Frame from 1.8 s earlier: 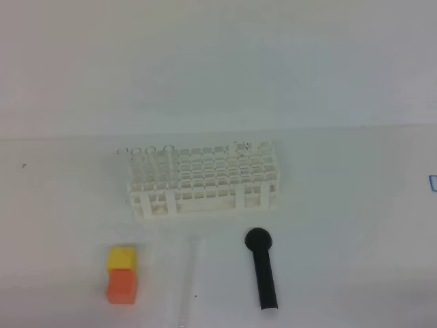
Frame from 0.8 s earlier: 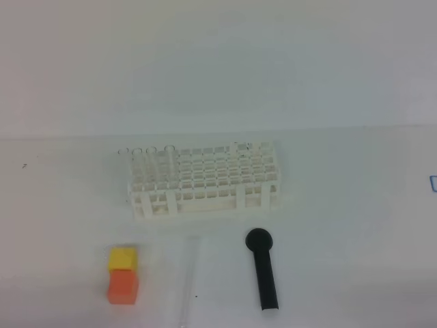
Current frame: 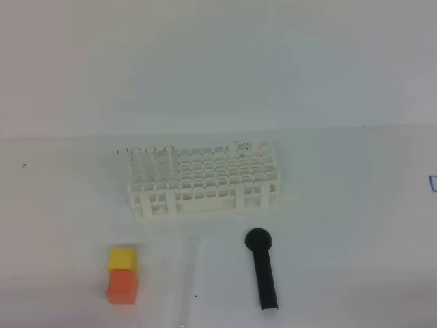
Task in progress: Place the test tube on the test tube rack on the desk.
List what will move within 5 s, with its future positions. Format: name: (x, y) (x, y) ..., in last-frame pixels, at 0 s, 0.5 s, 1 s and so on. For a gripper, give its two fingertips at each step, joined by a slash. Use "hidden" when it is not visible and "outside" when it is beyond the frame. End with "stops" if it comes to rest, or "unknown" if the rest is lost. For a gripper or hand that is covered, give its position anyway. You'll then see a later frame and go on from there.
left gripper: outside outside outside outside outside (89, 236)/(87, 225) (96, 237)/(94, 225) (122, 262)/(121, 250) (148, 288)/(148, 275) (162, 309)/(163, 296) (165, 315)/(169, 303)

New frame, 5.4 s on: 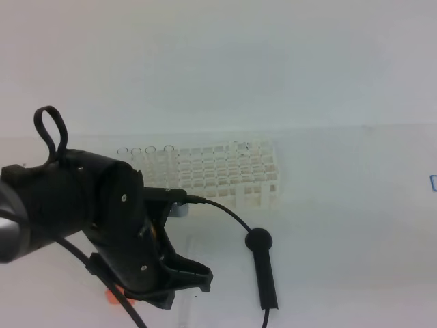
clear glass test tube: (188, 283) (188, 283) (188, 283) (188, 283) (188, 283) (188, 283) (191, 283) (189, 284) (188, 284) (188, 256) (187, 221)
left gripper: (166, 307)/(172, 298) (171, 299)/(177, 290) (167, 299)/(179, 292) (164, 298)/(188, 296) (166, 301)/(195, 301) (171, 301)/(200, 303) (175, 306)/(205, 308) (177, 311)/(207, 311) (175, 315)/(203, 315) (176, 284)/(199, 281) (179, 243)/(194, 237)

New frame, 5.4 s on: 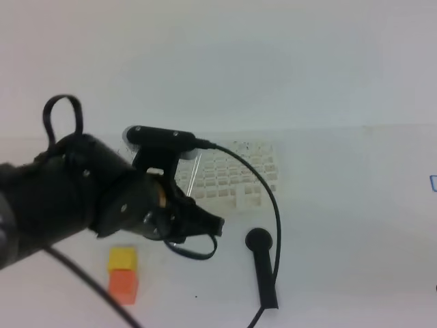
clear glass test tube: (186, 193) (197, 203) (208, 212) (217, 228) (217, 268) (230, 255) (234, 251) (233, 249) (234, 250) (239, 233) (240, 221)
left gripper: (180, 211)/(190, 202) (195, 227)/(197, 217) (209, 243)/(203, 232) (221, 263)/(209, 251) (224, 303)/(213, 290) (239, 290)/(229, 274) (244, 288)/(234, 272) (243, 285)/(233, 269) (243, 285)/(233, 269) (247, 266)/(238, 251) (250, 255)/(240, 240)
right gripper: outside outside outside (432, 278)/(428, 290) (417, 277)/(413, 289) (366, 282)/(364, 295) (352, 282)/(351, 295) (341, 259)/(337, 296) (300, 224)/(294, 263) (273, 188)/(265, 230) (255, 167)/(247, 209)

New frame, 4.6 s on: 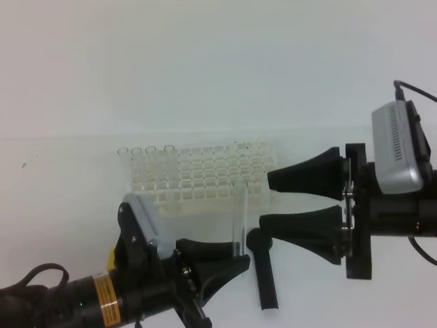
clear glass test tube: (240, 228) (240, 219) (236, 213) (236, 211) (236, 209) (236, 202) (250, 194) (281, 178) (290, 192) (290, 200) (290, 203)
left gripper: (249, 262)/(239, 247) (250, 254)/(240, 238) (247, 249)/(237, 233) (247, 246)/(236, 231) (247, 243)/(236, 229) (246, 236)/(232, 223) (246, 226)/(224, 212) (223, 197)/(214, 186) (153, 197)/(147, 187) (125, 215)/(117, 207) (127, 220)/(119, 212)
right gripper: (268, 180)/(260, 224) (251, 164)/(244, 206) (227, 184)/(222, 226) (220, 177)/(216, 205) (212, 169)/(210, 184) (213, 161)/(211, 177) (224, 153)/(222, 170) (253, 137)/(249, 156) (258, 152)/(255, 174) (256, 160)/(255, 183) (256, 164)/(255, 187)

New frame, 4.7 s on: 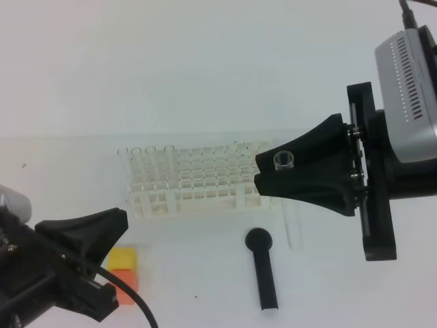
clear glass test tube: (290, 202) (290, 204) (289, 205) (287, 206) (286, 208) (286, 212) (290, 206) (315, 189) hidden hidden hidden
right gripper: (256, 161)/(255, 184) (257, 165)/(256, 189) (256, 164)/(255, 187) (255, 163)/(254, 186) (254, 163)/(253, 186) (253, 168)/(252, 191) (258, 164)/(256, 185) (278, 151)/(273, 166) (237, 117)/(230, 129) (205, 118)/(198, 129) (190, 127)/(184, 138)

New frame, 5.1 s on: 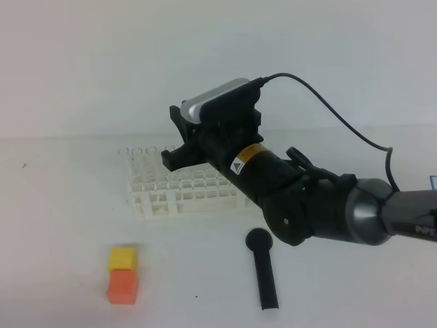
right gripper: (188, 128)/(182, 139) (188, 142)/(182, 153) (189, 146)/(182, 158) (194, 141)/(180, 159) (197, 128)/(180, 150) (262, 72)/(242, 90) (395, 58)/(372, 68) outside outside outside outside

